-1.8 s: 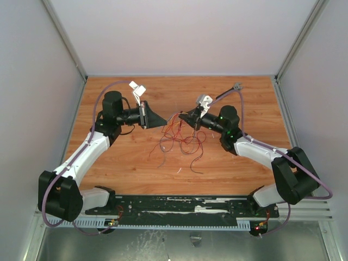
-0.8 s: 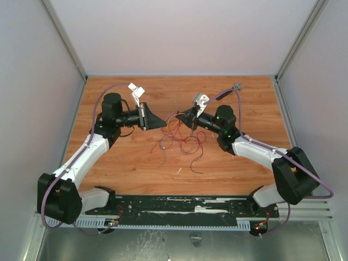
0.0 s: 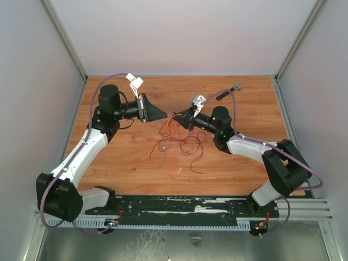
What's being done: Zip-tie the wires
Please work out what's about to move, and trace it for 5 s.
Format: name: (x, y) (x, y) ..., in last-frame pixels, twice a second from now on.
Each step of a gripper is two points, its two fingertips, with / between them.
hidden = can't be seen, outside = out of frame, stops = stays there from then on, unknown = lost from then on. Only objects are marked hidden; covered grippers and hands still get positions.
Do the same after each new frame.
black zip tie: (172, 122) (171, 123) (172, 123) (172, 122) (177, 120) (181, 118) (182, 116) (183, 115) (184, 115) (184, 116) (184, 111)
left gripper: (167, 115)/(167, 116) (167, 113)/(167, 114) (167, 111)/(167, 114) (160, 122)/(160, 123) (159, 122)/(159, 123) (160, 98)/(160, 100) (177, 103)/(176, 107) (180, 110)/(179, 114) (185, 111)/(183, 116) (185, 112)/(184, 115) (186, 111)/(185, 113)
right gripper: (173, 117)/(173, 119) (172, 117)/(172, 119) (172, 117)/(172, 119) (174, 114)/(174, 116) (178, 112)/(178, 114) (182, 112)/(182, 114) (182, 113)/(182, 114) (183, 112)/(183, 114) (184, 112)/(184, 114) (184, 114)/(184, 115) (183, 116)/(183, 117)

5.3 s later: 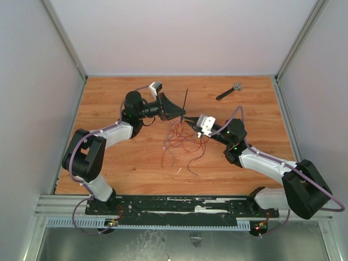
bundle of coloured wires: (184, 139) (183, 140) (182, 139) (180, 137) (177, 134) (174, 132) (172, 131) stops
black zip tie: (184, 104) (183, 99) (182, 96) (180, 93) (174, 87) (168, 82) (165, 81) stops
left gripper: (186, 111)/(186, 113) (186, 105)/(186, 107) (184, 103)/(184, 105) (182, 101)/(182, 103) (177, 96)/(177, 98) (172, 91)/(172, 93) (169, 91)/(169, 92) stops
right gripper: (182, 117)/(182, 119) (181, 119)/(181, 120) (185, 115)/(179, 127) (195, 114)/(186, 129) (198, 118)/(189, 130) (198, 123)/(190, 133) (189, 134)/(184, 144) (178, 134)/(175, 143) (168, 125)/(164, 133) (167, 120)/(163, 128) (165, 121)/(163, 126)

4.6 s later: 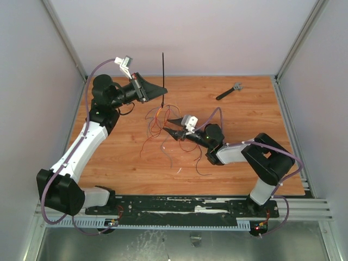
black zip tie: (163, 80) (163, 81) (162, 81) (161, 81) (161, 83) (159, 86) (158, 88) stops
left gripper: (167, 90)/(167, 91) (167, 90)/(167, 92) (167, 91)/(167, 92) (166, 91)/(166, 92) (166, 92)/(166, 94) (163, 94)/(163, 96) stops
right gripper: (167, 120)/(163, 128) (165, 122)/(163, 125) (167, 123)/(167, 124) (171, 127)/(171, 129) (172, 132)/(172, 134) (177, 128)/(177, 130) (182, 126)/(182, 127) (181, 125)/(181, 127) (179, 128)/(179, 130) (178, 123)/(178, 125) (181, 119)/(181, 121)

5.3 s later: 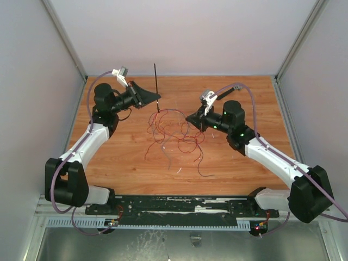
right gripper: (185, 119)/(185, 120) (183, 121)/(183, 122) (176, 122)/(173, 127) (184, 111)/(179, 118) (185, 105)/(181, 112) (179, 110)/(177, 117) (173, 117)/(171, 122) (166, 125)/(165, 128) (171, 125)/(170, 127) (181, 114)/(181, 116) (186, 109)/(186, 111)

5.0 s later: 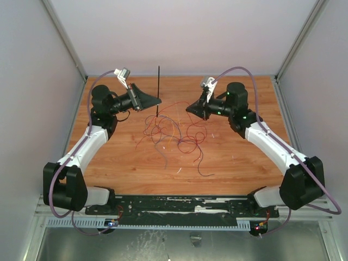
left gripper: (162, 101)/(162, 102) (162, 101)/(162, 103) (162, 101)/(162, 103) (161, 100)/(161, 101) (161, 98)/(161, 99) (161, 96)/(161, 98) stops
right gripper: (186, 109)/(186, 110) (188, 101)/(188, 103) (200, 91)/(200, 93) (203, 92)/(201, 95) (203, 96)/(199, 101) (188, 115)/(184, 122) (164, 122)/(161, 131) (156, 120)/(153, 127) (152, 120)/(150, 125) (154, 131)/(153, 135) (154, 145)/(153, 149)

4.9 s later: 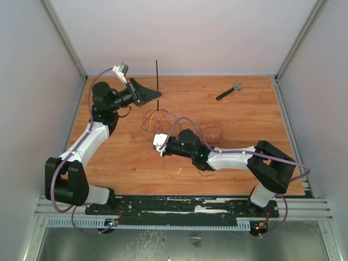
right gripper: (154, 145)/(154, 148) (151, 148)/(150, 152) (160, 140)/(159, 149) (189, 116)/(183, 127) (199, 115)/(193, 124) (190, 127)/(186, 132) (181, 130)/(180, 133) (180, 127)/(180, 129) (189, 119)/(189, 121) (192, 116)/(192, 118) (194, 116)/(190, 122)

